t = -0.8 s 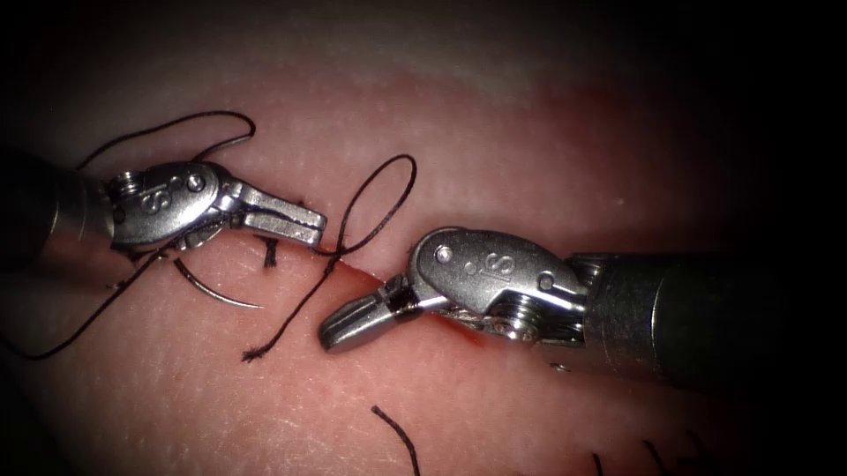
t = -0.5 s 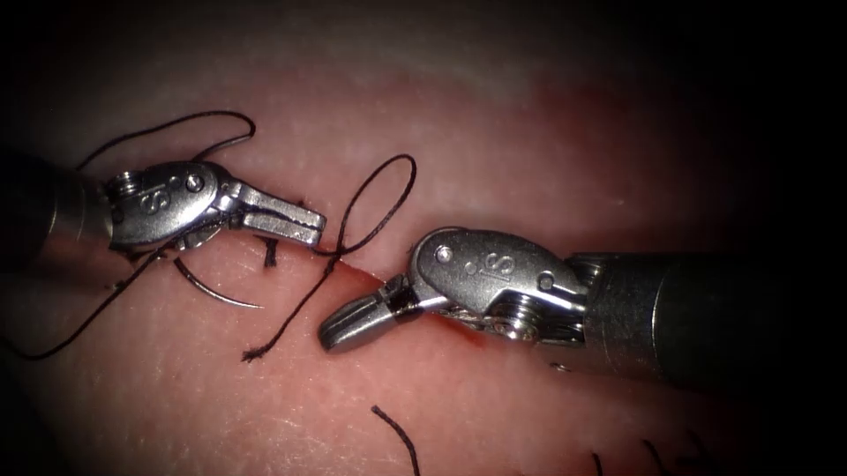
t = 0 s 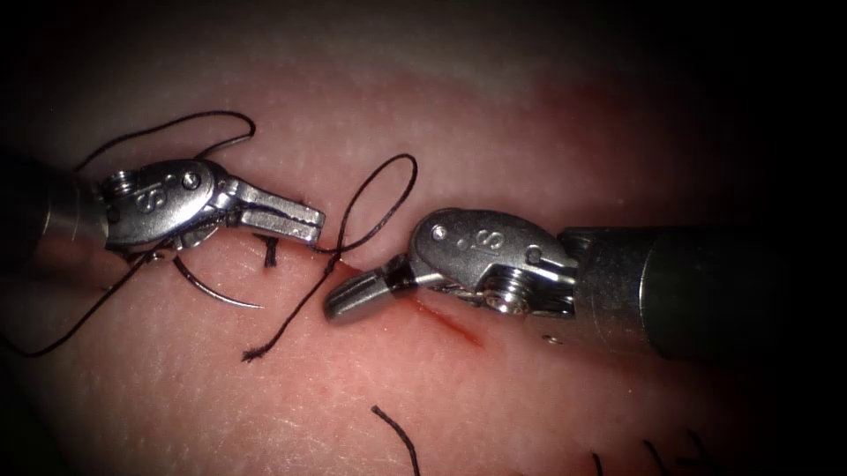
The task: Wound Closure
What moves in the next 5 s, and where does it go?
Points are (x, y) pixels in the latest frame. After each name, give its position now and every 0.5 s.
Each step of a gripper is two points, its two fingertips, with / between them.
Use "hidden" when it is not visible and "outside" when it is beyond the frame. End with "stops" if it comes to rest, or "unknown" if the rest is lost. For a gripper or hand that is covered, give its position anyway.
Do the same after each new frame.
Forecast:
black suture thread: (218, 233) (214, 234) (213, 236) (210, 230) (204, 218) (199, 216) (195, 222) (192, 228) (188, 231) stops
curved suture needle: (196, 226) (196, 226) (196, 226) (190, 213) (176, 191) (177, 184) (198, 195) (208, 205) stops
left gripper: (323, 218)/(316, 237) (311, 221)/(306, 239) (309, 227)/(304, 244) (312, 228)/(307, 246) (319, 222)/(313, 239) (318, 214)/(312, 231) (314, 216)/(308, 233) (310, 220)/(303, 238) (305, 226)/(298, 245) (300, 233)/(293, 251) (294, 236)/(286, 254)
right gripper: (326, 304)/(331, 317) (306, 270)/(311, 284) (292, 215)/(293, 229) (278, 172)/(277, 185) (267, 168)/(267, 180) (245, 214)/(249, 227) (238, 267)/(247, 281) (237, 284)/(271, 329) (236, 305)/(288, 368) (240, 333)/(287, 386) (249, 354)/(272, 379)

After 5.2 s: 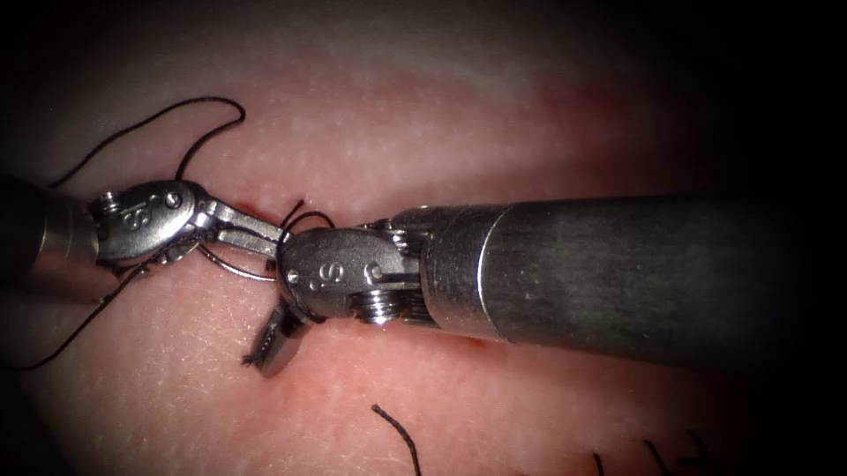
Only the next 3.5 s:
black suture thread: (183, 237) (183, 233) (179, 235) (175, 239) (179, 255) (183, 272) (188, 276) (188, 278)
left gripper: (291, 237)/(283, 255) (291, 247)/(285, 264) (282, 263)/(275, 280) (259, 300)/(253, 317) (228, 377)/(220, 395) (201, 447)/(193, 465) outside outside
right gripper: (255, 364)/(267, 374) (282, 327)/(294, 337) (322, 285)/(332, 296) (333, 257)/(343, 269) (345, 233)/(355, 246) (356, 212)/(366, 226) (351, 205)/(361, 220) (335, 199)/(344, 214)

